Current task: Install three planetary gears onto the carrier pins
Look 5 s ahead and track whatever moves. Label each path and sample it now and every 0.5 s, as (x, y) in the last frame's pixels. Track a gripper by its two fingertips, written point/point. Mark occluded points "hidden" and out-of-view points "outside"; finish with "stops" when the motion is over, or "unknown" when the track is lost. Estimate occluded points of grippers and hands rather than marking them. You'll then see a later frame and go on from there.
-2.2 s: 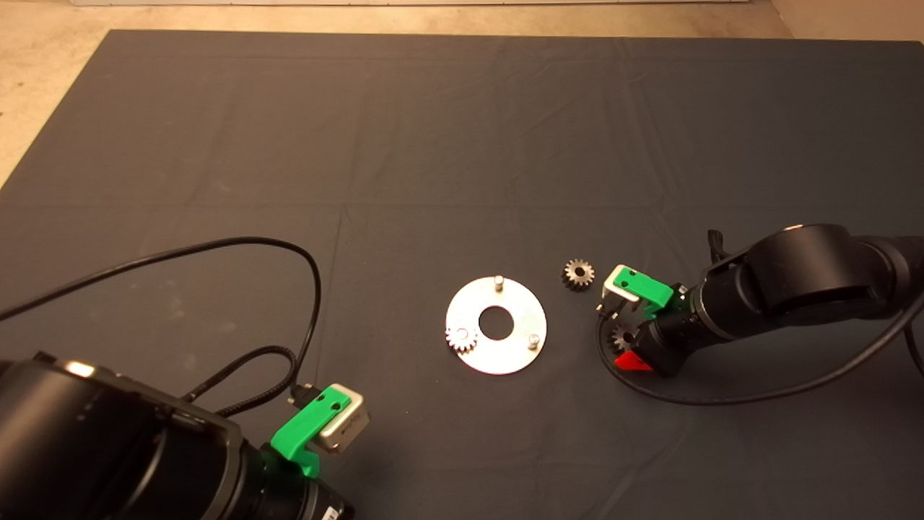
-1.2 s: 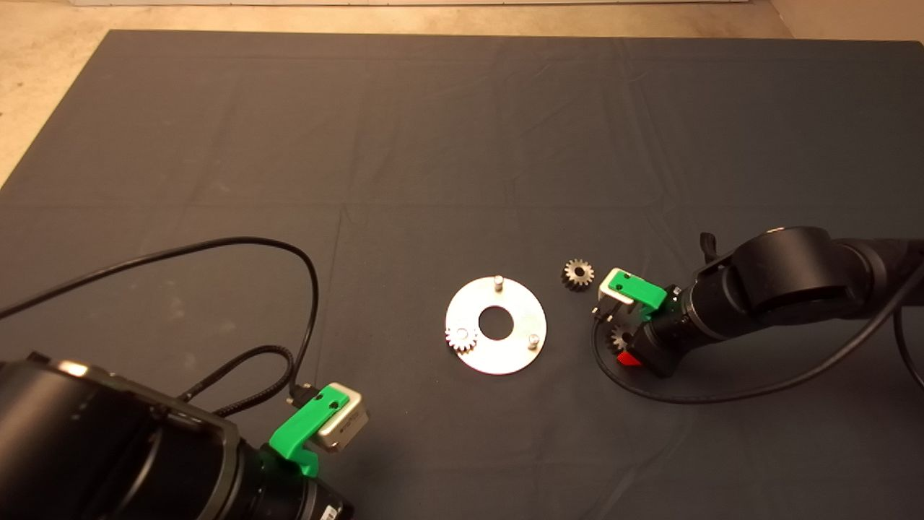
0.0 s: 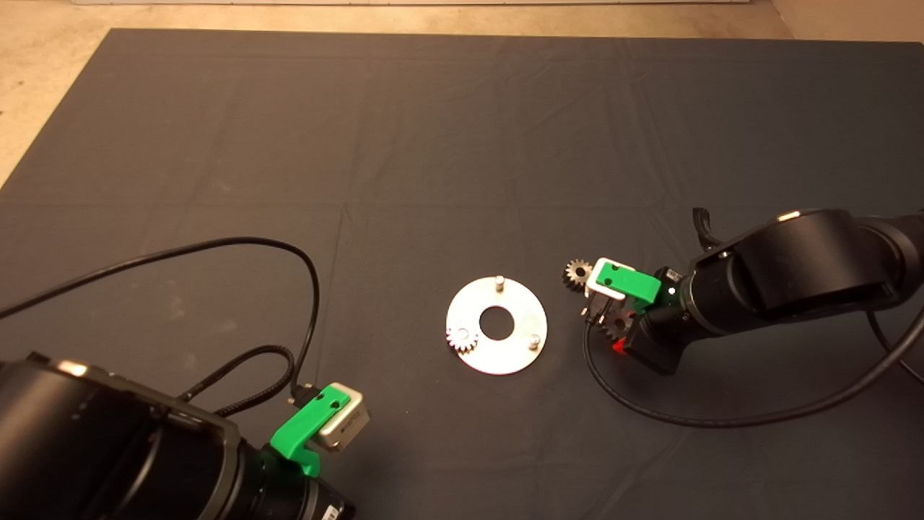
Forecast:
small metal gear: (616, 326) (597, 333) (577, 339) (554, 339) (528, 328) (528, 329) (529, 332) stops
robot's right gripper: (619, 343)/(628, 324) (605, 350)/(614, 330) (576, 365)/(583, 343) (558, 353)/(566, 333) (534, 347)/(542, 328) stops

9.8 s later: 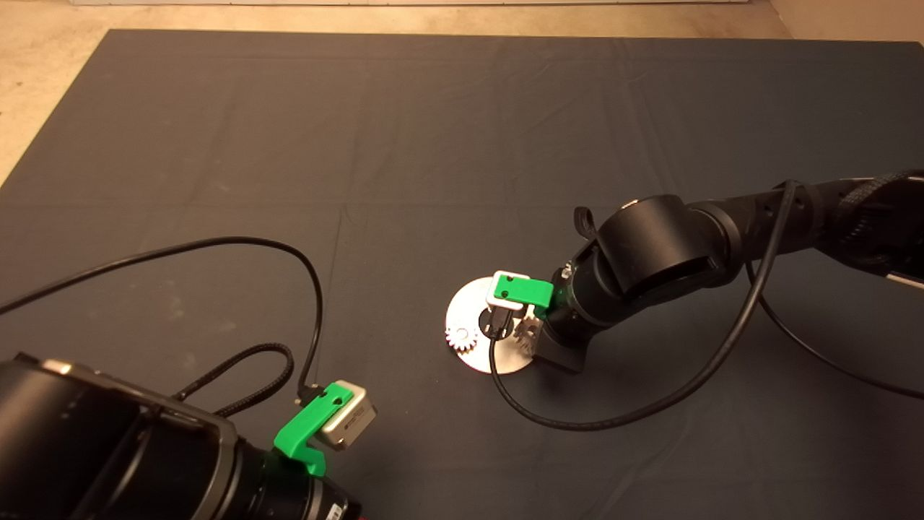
robot's right gripper: (536, 347)/(541, 328) (536, 347)/(541, 328) (539, 348)/(545, 328) (543, 349)/(548, 329) (543, 353)/(547, 334) (542, 360)/(547, 341) (542, 361)/(547, 342) (542, 362)/(547, 343) (542, 363)/(547, 342) (542, 365)/(548, 339) (562, 352)/(569, 326)

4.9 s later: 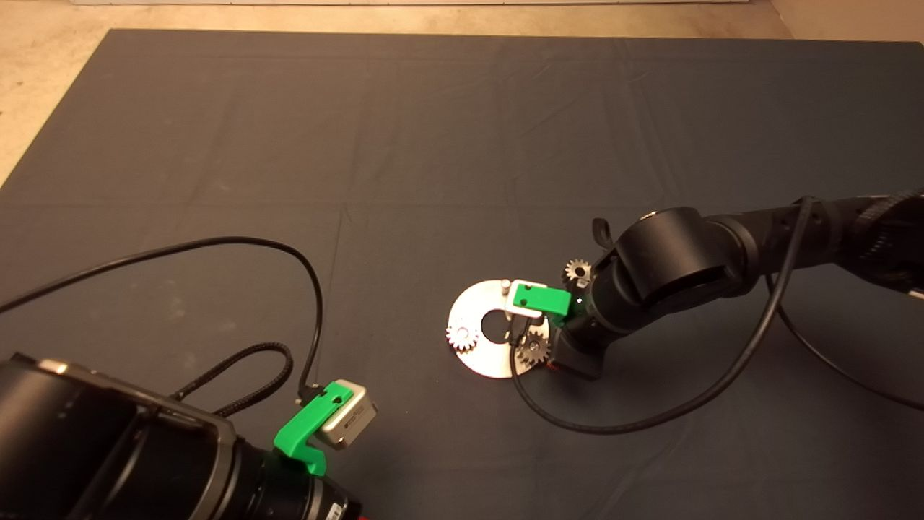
robot's right gripper: (555, 359)/(562, 333) (604, 313)/(616, 284) (613, 300)/(630, 269) (604, 292)/(625, 260) (591, 298)/(612, 267) (583, 296)/(603, 265) (569, 296)/(590, 267) (573, 297)/(591, 271) (575, 290)/(589, 271) stops

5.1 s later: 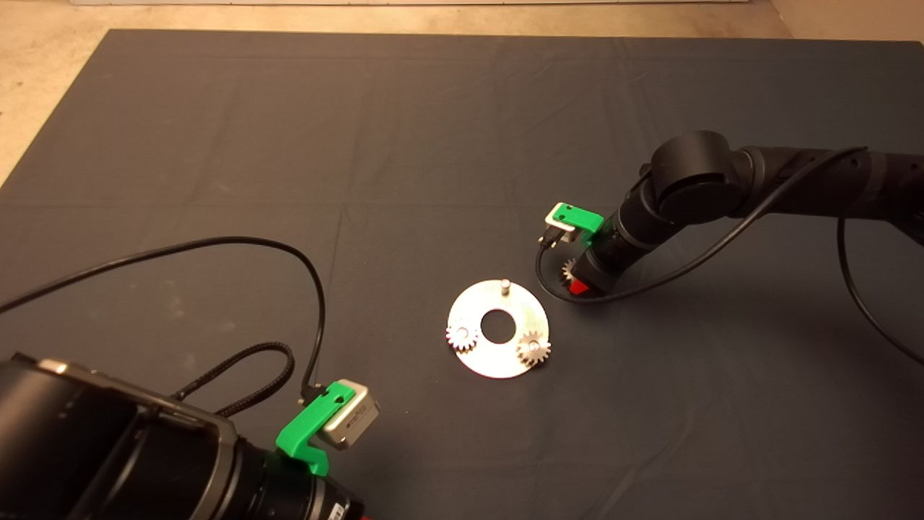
small metal gear: (576, 273) (584, 277) (589, 292) (559, 288) (547, 285) (517, 274) (513, 274) stops
robot's left gripper: (358, 519)/outside (359, 519)/outside outside outside outside stops
robot's right gripper: (575, 286)/(585, 272) (586, 289)/(596, 276) (587, 307)/(595, 293) (566, 300)/(574, 285) (549, 297)/(557, 281) (516, 287)/(525, 272) stops

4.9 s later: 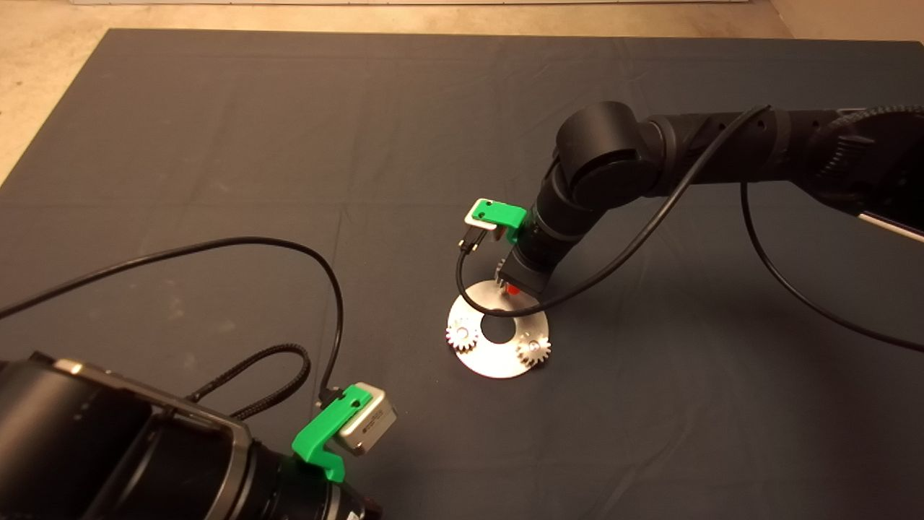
robot's right gripper: (512, 285)/(520, 271) (505, 291)/(514, 276) (509, 293)/(517, 278) (511, 294)/(519, 279) (514, 294)/(522, 279) (515, 295)/(523, 280) (515, 295)/(523, 280) (515, 294)/(523, 279) (514, 296)/(524, 278) (515, 299)/(528, 275) (577, 292)/(590, 265)

